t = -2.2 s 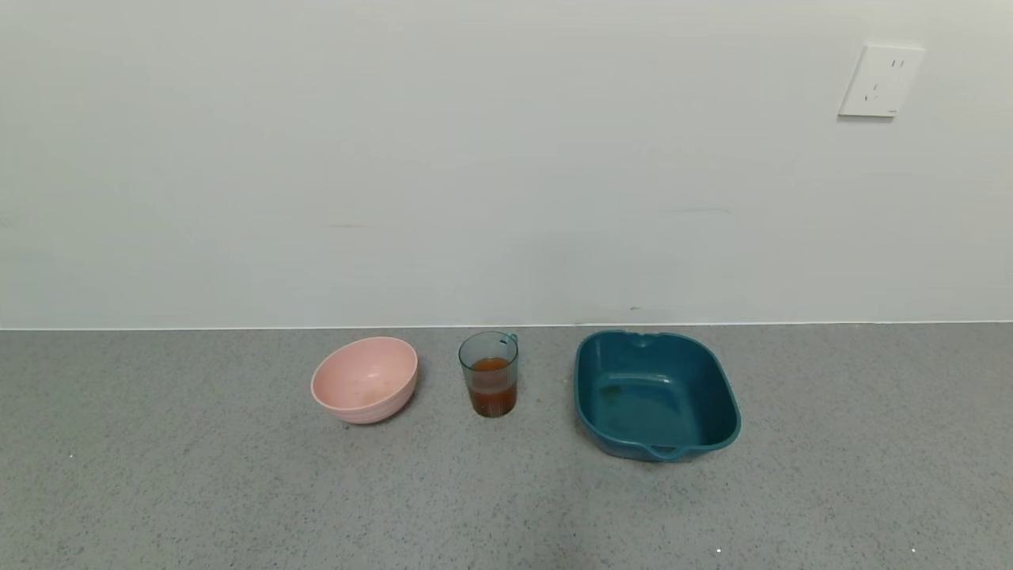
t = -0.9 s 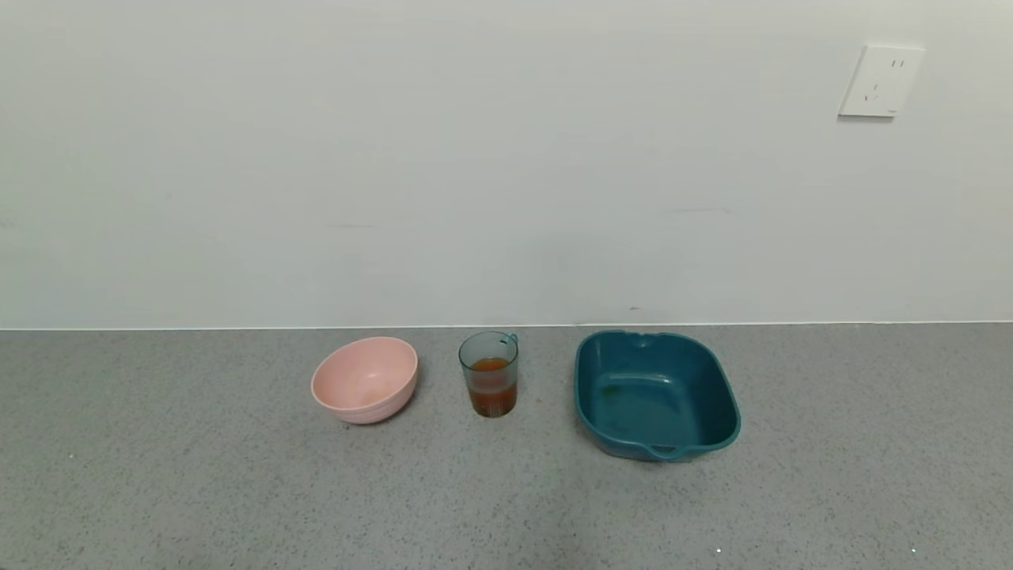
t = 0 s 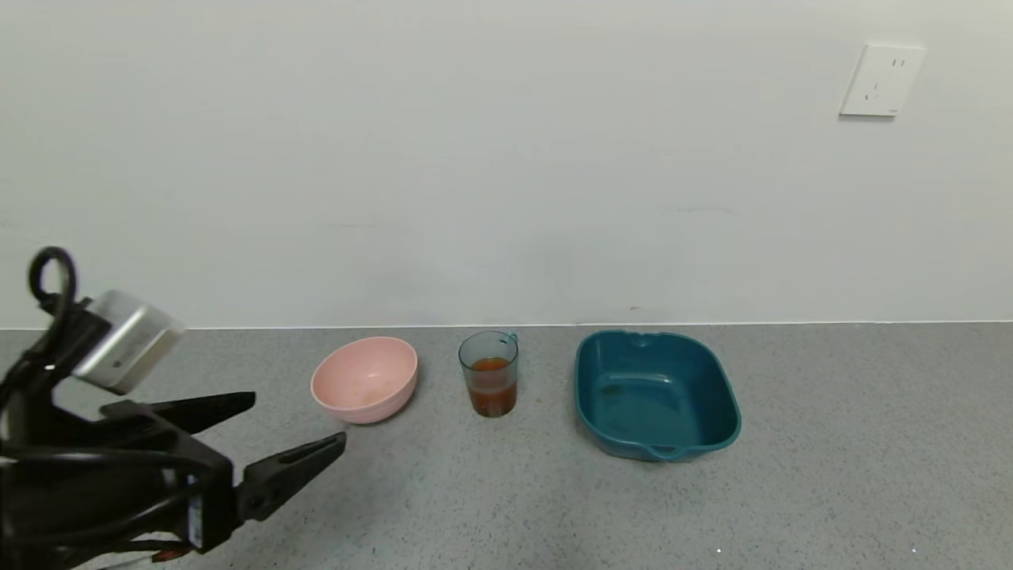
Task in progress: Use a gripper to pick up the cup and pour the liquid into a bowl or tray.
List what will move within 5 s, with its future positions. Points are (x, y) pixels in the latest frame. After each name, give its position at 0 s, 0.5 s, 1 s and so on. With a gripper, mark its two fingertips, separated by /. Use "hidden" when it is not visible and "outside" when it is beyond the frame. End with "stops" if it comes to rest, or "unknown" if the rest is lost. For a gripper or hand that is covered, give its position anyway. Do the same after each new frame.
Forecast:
robot's left gripper: (243, 395)/(332, 431) (369, 415)/(444, 449) (424, 417)/(491, 443) (445, 405)/(509, 421) (452, 396)/(513, 407) (457, 388)/(516, 396) (459, 378)/(519, 384) (462, 372)/(520, 376) (461, 367)/(519, 371) stops

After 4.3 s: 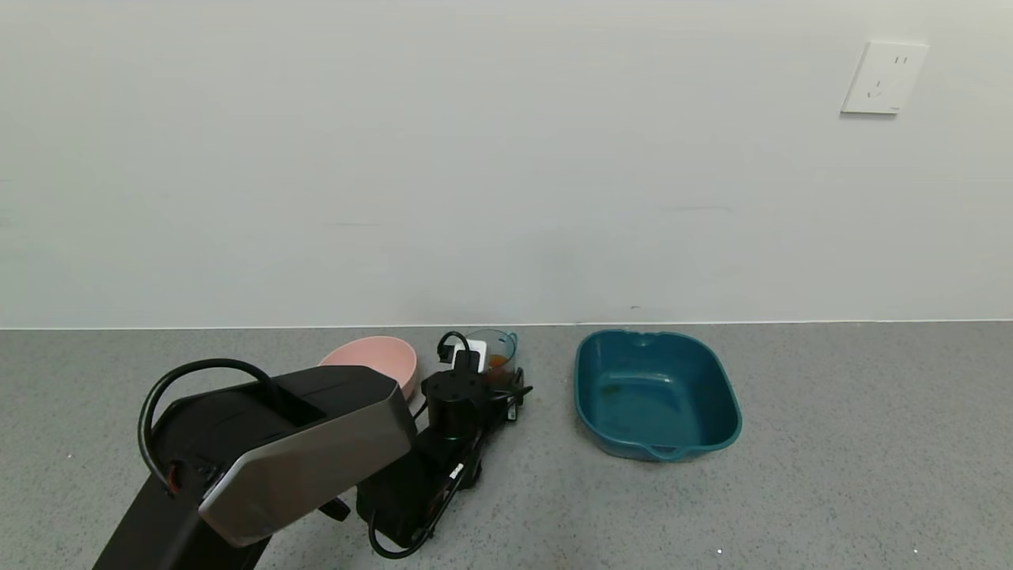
translucent blue cup: (491, 370) (490, 363) (490, 356) (488, 348) (457, 310) (393, 283) (330, 277) (282, 281) (269, 294) (271, 303) (271, 306)
robot's left gripper: (465, 367)/(516, 370) (467, 367)/(512, 370) (466, 365)/(512, 368) (464, 346)/(511, 349) (434, 312)/(485, 313) (364, 284)/(417, 281) (301, 282)/(355, 279) (255, 285)/(311, 283) (242, 292)/(298, 296) (248, 304)/(302, 315) (247, 302)/(302, 320)

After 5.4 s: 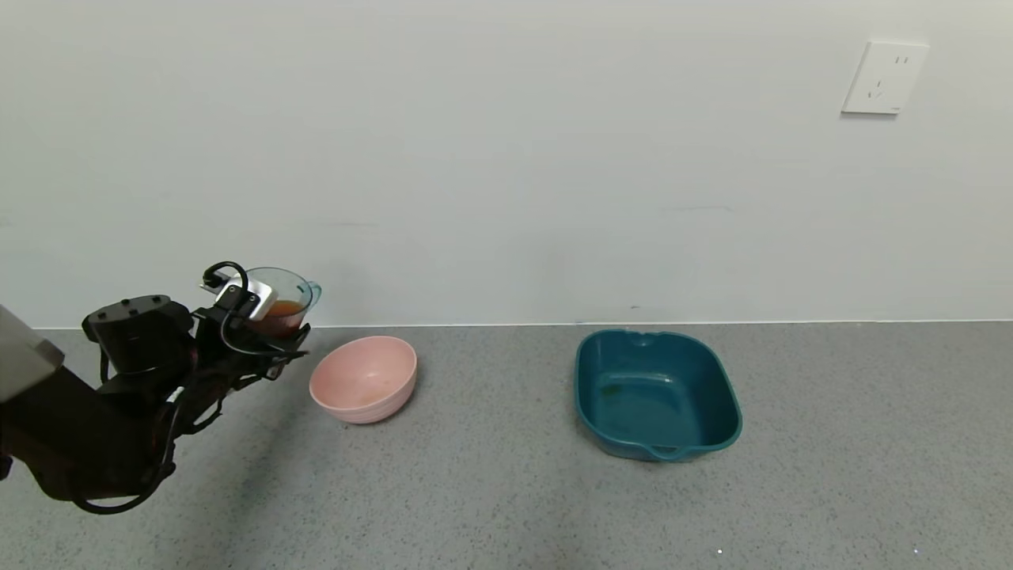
translucent blue cup: (274, 309) (277, 318) (280, 327) (284, 334) (289, 336) (293, 334) (294, 333) (296, 330) (298, 326) stops
robot's left gripper: (246, 301)/(300, 323) (248, 309)/(299, 335) (252, 317)/(301, 346) (257, 321)/(303, 353) (263, 321)/(303, 357) (269, 316)/(302, 355) (271, 312)/(301, 353) (274, 305)/(300, 347) (275, 300)/(298, 343) (279, 293)/(300, 336) (277, 290)/(298, 334)

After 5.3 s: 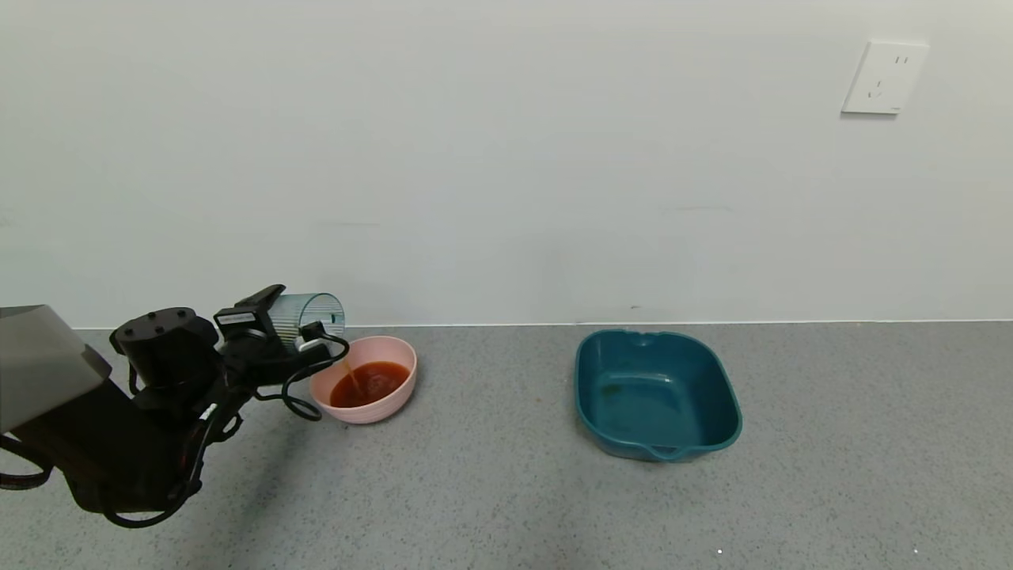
translucent blue cup: (299, 320) (307, 320) (307, 321) (311, 326) (315, 329) (314, 328) (317, 330) (320, 332) (325, 333) (364, 332) (421, 333)
robot's left gripper: (278, 291)/(298, 335) (283, 290)/(302, 334) (286, 291)/(304, 335) (296, 296)/(308, 341) (303, 297)/(312, 342) (303, 295)/(310, 340) (302, 295)/(309, 340) (296, 297)/(308, 343) (301, 302)/(328, 349) (314, 293)/(354, 343) (388, 310)/(432, 358)

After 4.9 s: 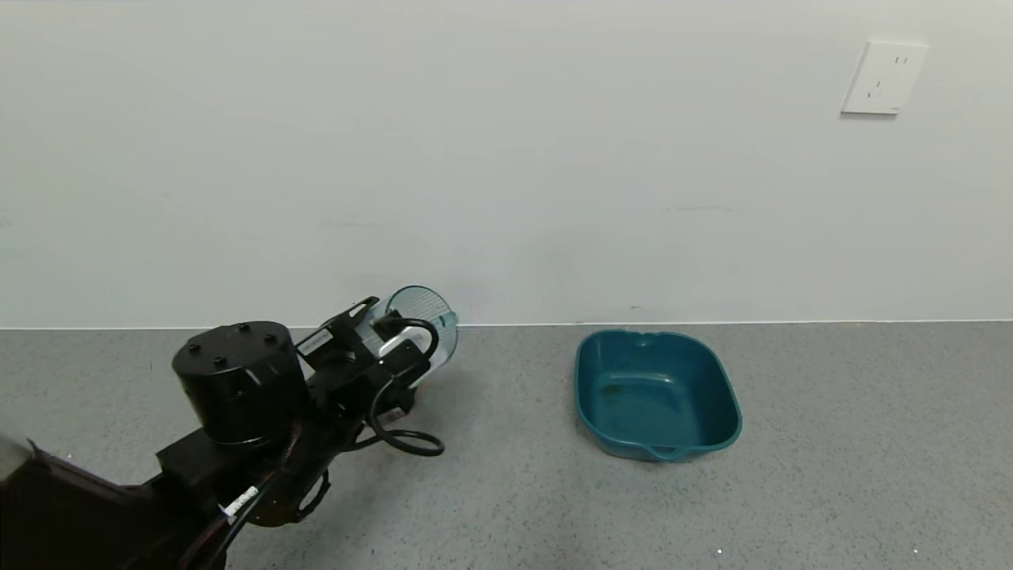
translucent blue cup: (407, 332) (459, 335) (480, 350) (488, 386) (488, 429) (491, 426) (493, 409) stops
robot's left gripper: (365, 304)/(409, 352) (423, 315)/(470, 359) (447, 341)/(504, 370) (465, 369)/(521, 394) (466, 426)/(517, 448) (470, 416)/(520, 436) (474, 393)/(521, 405) (475, 398)/(521, 410) (472, 398)/(524, 411) (466, 396)/(524, 411) (447, 370)/(512, 387)

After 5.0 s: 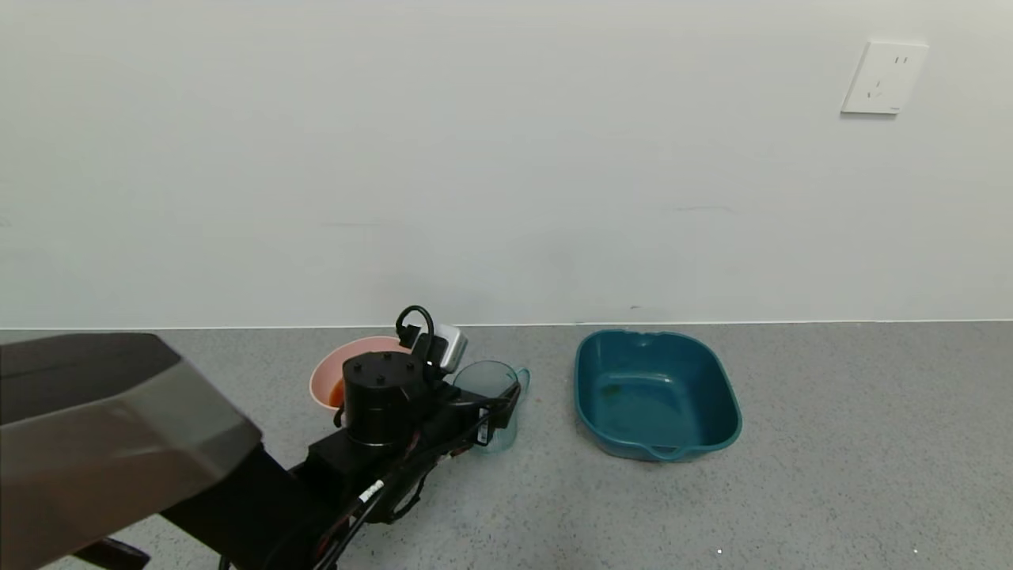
robot's left gripper: (447, 370)/(512, 387) (400, 300)/(480, 321) (296, 277)/(394, 308) (106, 344)/(223, 394) outside outside outside outside outside outside outside

